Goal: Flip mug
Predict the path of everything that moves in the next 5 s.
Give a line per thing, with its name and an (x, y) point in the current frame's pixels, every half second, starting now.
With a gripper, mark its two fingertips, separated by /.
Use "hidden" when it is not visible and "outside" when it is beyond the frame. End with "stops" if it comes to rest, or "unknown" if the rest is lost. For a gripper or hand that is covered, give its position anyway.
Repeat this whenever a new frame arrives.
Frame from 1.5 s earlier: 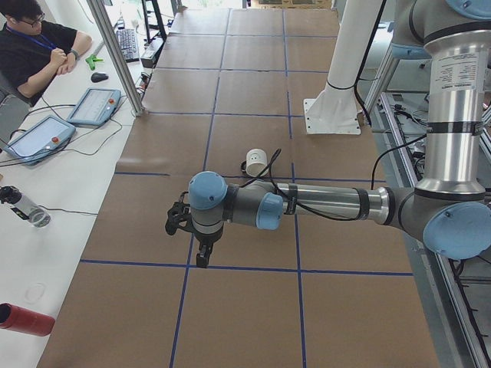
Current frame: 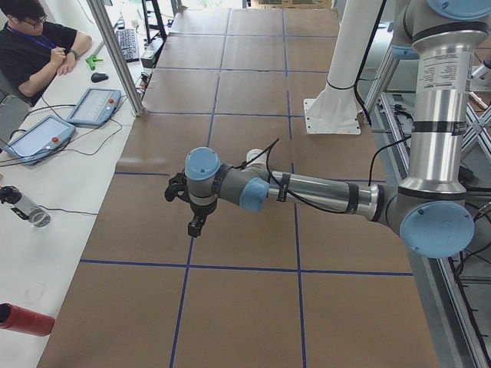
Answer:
white mug with black handle: (255, 163) hidden hidden hidden (255, 163) (255, 163) (255, 163) (255, 163) (255, 156) (254, 145) hidden
robot's left gripper: (199, 229)/(211, 207) (220, 198)/(226, 178) (241, 187)/(241, 167) (251, 173)/(248, 153) (254, 173)/(252, 153) (253, 170)/(252, 150) (255, 165)/(254, 146) (255, 160)/(255, 144) (254, 160)/(254, 145) (257, 140)/(256, 139) (255, 125)/(255, 124)

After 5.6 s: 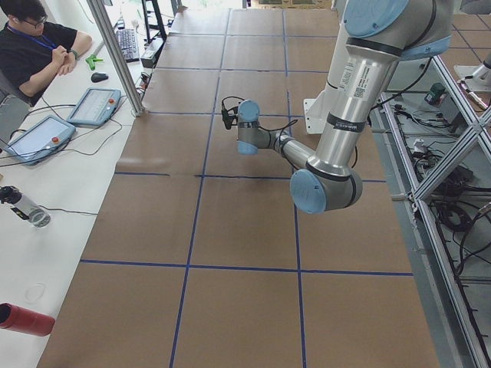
white mug with black handle: hidden (239, 112) (242, 109) (245, 108) (249, 109) (250, 109) (250, 109) (250, 109) hidden hidden hidden
robot's left gripper: (244, 118)/(244, 117) (238, 107)/(237, 106) (239, 101)/(239, 100) (246, 104)/(246, 103) (250, 106)/(250, 105) (248, 105)/(245, 95) (244, 102)/(240, 88) (224, 125)/(226, 110) (204, 166)/(212, 151) (204, 227)/(215, 206) (212, 271)/(222, 245)

